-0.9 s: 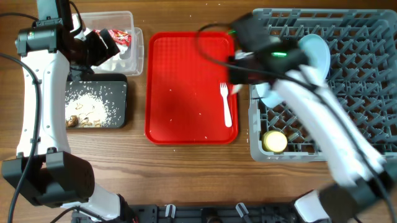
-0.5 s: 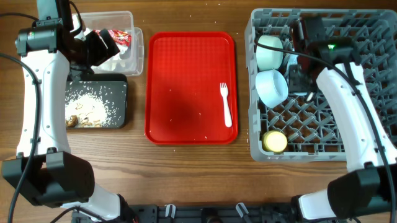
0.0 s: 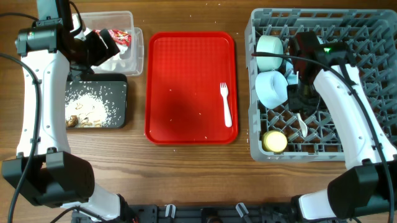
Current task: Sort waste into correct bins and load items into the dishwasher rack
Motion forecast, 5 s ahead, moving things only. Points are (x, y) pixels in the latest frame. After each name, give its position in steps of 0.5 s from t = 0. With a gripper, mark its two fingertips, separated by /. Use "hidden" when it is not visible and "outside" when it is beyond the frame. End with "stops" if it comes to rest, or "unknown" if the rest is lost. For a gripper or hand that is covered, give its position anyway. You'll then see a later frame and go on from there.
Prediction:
white plastic fork: (226, 105) (226, 105) (225, 106) (232, 107) (270, 110) (309, 112) (299, 126) stops
robot's right gripper: (303, 108)/(316, 106) (213, 78)/(224, 76) (213, 88)/(227, 87) (215, 89)/(225, 88) (214, 93)/(214, 93) (309, 72)/(309, 72) (289, 86)/(315, 87) (299, 109)/(344, 107) (323, 81)/(361, 102) (259, 124)/(288, 112) (259, 124)/(290, 111)

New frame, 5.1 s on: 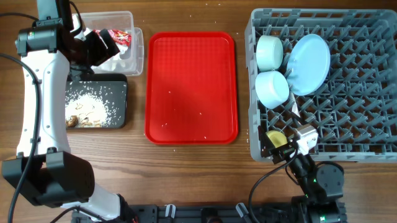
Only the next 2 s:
robot's left gripper: (91, 68)/(118, 50) (96, 33)/(126, 21) (84, 103)/(119, 97) (92, 114)/(125, 112) (102, 119)/(132, 117)

